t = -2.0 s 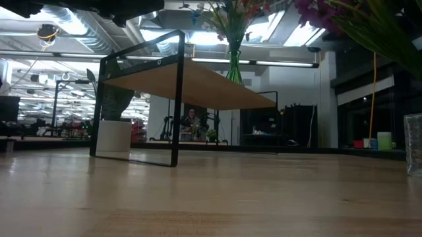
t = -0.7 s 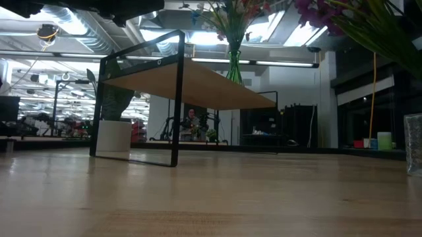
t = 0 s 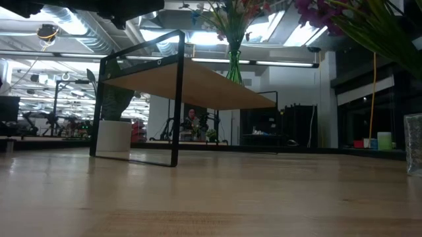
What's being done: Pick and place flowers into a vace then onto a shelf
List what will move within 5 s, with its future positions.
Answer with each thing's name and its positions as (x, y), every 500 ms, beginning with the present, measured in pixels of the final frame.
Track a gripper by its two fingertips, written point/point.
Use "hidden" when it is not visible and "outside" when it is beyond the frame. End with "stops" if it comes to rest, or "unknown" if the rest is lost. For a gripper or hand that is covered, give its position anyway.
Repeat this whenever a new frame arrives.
square glass vase with purple flowers: (405, 63) (405, 63) (405, 63) (405, 63) (405, 63) (405, 63) (405, 63) (403, 64) (401, 66) (396, 67) (394, 68)
robot's right gripper: outside outside outside outside outside outside outside outside outside (397, 103)/outside (389, 111)/(419, 113)

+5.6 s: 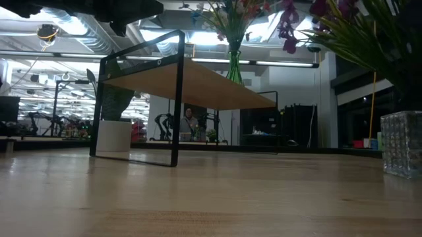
square glass vase with purple flowers: (390, 68) (383, 47) (356, 23) (322, 4) (263, 10) (217, 16) (192, 20) (187, 22) (185, 25) stops
robot's left gripper: (160, 8)/(160, 7) (160, 8)/(160, 7) (160, 8)/(160, 7) outside outside outside stops
robot's right gripper: (399, 108)/(413, 110) (379, 86)/(389, 87) (354, 16)/(361, 21) outside outside (213, 6)/(215, 13) (185, 18)/(187, 24) (179, 30)/(182, 35) (178, 32)/(181, 37) (176, 33)/(179, 40) (175, 31)/(177, 37)

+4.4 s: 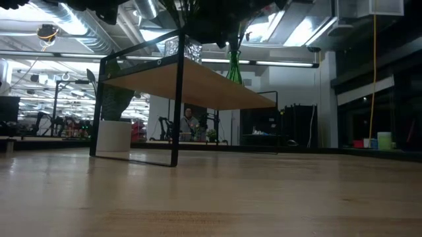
robot's right gripper: (176, 34)/(179, 40) (175, 32)/(178, 39) (175, 31)/(177, 37) (176, 33)/(178, 39) (174, 28)/(179, 41) (180, 30)/(186, 44) (194, 23)/(200, 37) (202, 12)/(208, 26) (212, 2)/(220, 14) outside/(237, 4) outside/(258, 7)

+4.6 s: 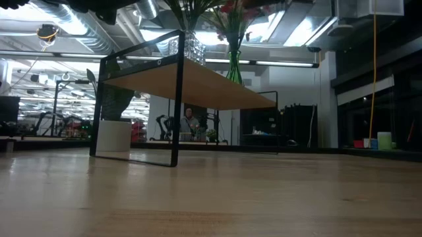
robot's left gripper: outside outside (110, 0)/(110, 0) (105, 18)/(105, 18) (116, 47)/(116, 47) (119, 59)/(119, 59) (119, 63)/(119, 63) stops
robot's right gripper: outside/(240, 4) outside/(261, 9) (277, 32)/(275, 44) (285, 47)/(281, 57) (285, 58)/(282, 66) (285, 55)/(283, 63) (304, 63)/(300, 72) (304, 68)/(300, 76) (304, 68)/(300, 76) (337, 48)/(317, 67) (364, 34)/(333, 54)

